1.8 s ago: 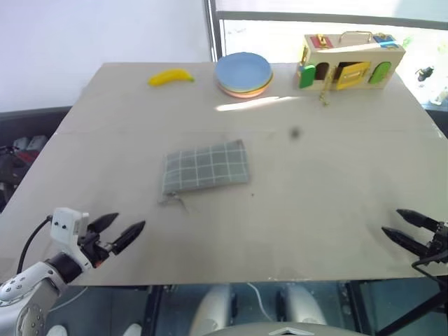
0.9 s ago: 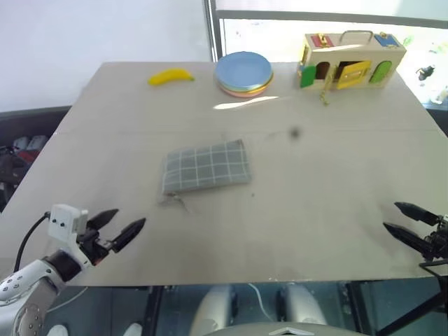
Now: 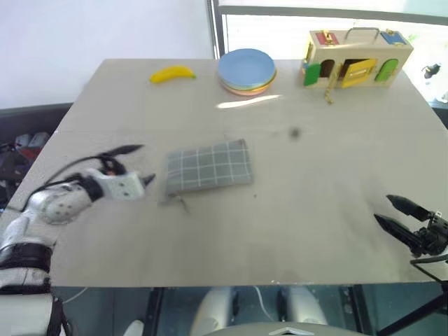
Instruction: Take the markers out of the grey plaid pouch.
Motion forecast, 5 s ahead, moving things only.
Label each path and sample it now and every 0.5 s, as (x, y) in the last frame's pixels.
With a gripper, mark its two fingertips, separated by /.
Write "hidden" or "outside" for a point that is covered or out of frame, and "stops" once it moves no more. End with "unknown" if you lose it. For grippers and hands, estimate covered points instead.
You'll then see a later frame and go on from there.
grey plaid pouch: (207, 167) (223, 161) (242, 150) (282, 168) (290, 172) (291, 171) (289, 164) (286, 153) (286, 147) (304, 162) (305, 165)
left gripper: (144, 146)/(155, 175) (190, 166)/(187, 181) (214, 164)/(211, 171) (240, 157)/(238, 165) (250, 155)/(247, 165) (251, 155)/(249, 165) (251, 155)/(250, 163) (250, 154)/(251, 159) (253, 154)/(255, 158) (266, 166)/(265, 172) (269, 169)/(266, 176)
right gripper: (386, 195)/(374, 214) (367, 187)/(358, 213) (353, 188)/(345, 219) (317, 130)/(298, 168) (282, 141)/(269, 182) (268, 153)/(264, 170) (272, 148)/(268, 154) (286, 136)/(274, 144) (294, 128)/(277, 138) (286, 145)/(270, 158) (277, 166)/(272, 171)

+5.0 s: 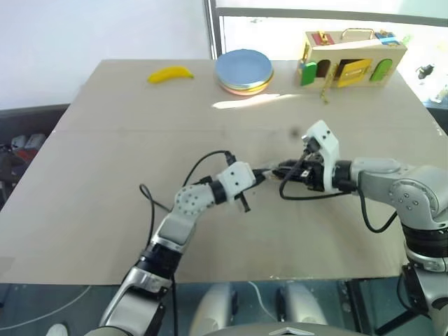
grey plaid pouch: (305, 165) (295, 147) (297, 152) (299, 156) (302, 159) (305, 161) (304, 159) (301, 160) (304, 160) (310, 163) (321, 173)
left gripper: (269, 169)/(266, 176) (263, 158)/(265, 162) (261, 158)/(263, 162) (260, 158)/(262, 162) (264, 161)/(266, 165) (266, 162)/(268, 166) (267, 160)/(269, 165) (269, 159)/(271, 165) (270, 159)/(273, 166) (275, 164)/(277, 170) (287, 172)/(289, 179)
right gripper: (277, 166)/(272, 171) (304, 126)/(302, 129) (323, 125)/(313, 131) (332, 130)/(320, 136) (310, 151)/(308, 155) (306, 154)/(303, 158) (298, 158)/(296, 162) (300, 165)/(298, 169) (297, 163)/(296, 167) (297, 157)/(298, 171) (306, 163)/(311, 183)

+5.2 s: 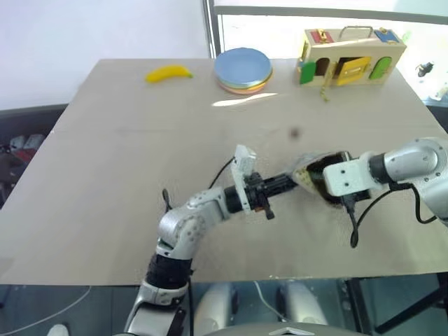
grey plaid pouch: (326, 178) (321, 181) (325, 181) (325, 179) (325, 177) (323, 176) (320, 173) (315, 168) (324, 177) (324, 179) (320, 175)
green highlighter marker: hidden (328, 189) hidden hidden (328, 122) (384, 142) (381, 195) (373, 212) stops
left gripper: (294, 176)/(296, 183) (285, 183)/(287, 189) (288, 183)/(290, 189) (287, 183)/(288, 188) (285, 182)/(286, 187) (284, 182)/(284, 186) (281, 180)/(281, 184) (278, 178)/(277, 183) (285, 183)/(284, 187) stops
right gripper: (309, 168)/(316, 189) (314, 178)/(316, 194) (307, 180)/(309, 186) (319, 155)/(319, 164) (332, 129)/(329, 141) (390, 138)/(385, 147) (384, 174)/(380, 186) (375, 149)/(370, 176) (342, 160)/(342, 165) (318, 172)/(321, 180) (305, 173)/(310, 185)

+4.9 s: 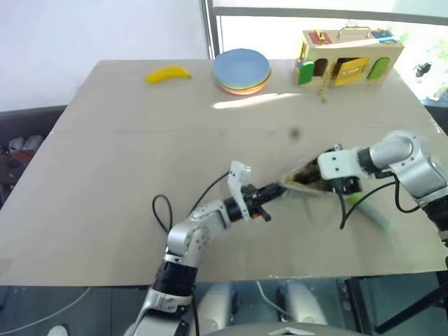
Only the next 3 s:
grey plaid pouch: (321, 176) (317, 174) (318, 171) (303, 161) (285, 136) (256, 142) (225, 157)
black marker with red cap: hidden hidden (316, 172) (331, 109) (359, 159) (364, 180) (364, 186)
left gripper: (285, 183)/(286, 188) (283, 183)/(284, 188) (283, 180)/(284, 185) (275, 172)/(275, 176) (257, 153)/(257, 157) (218, 152)/(222, 160) (175, 156)/(183, 169)
right gripper: (306, 172)/(311, 186) (301, 176)/(305, 184) (310, 170)/(311, 176) (330, 108)/(328, 119) (359, 156)/(356, 163) (365, 176)/(359, 186) (365, 180)/(354, 196)

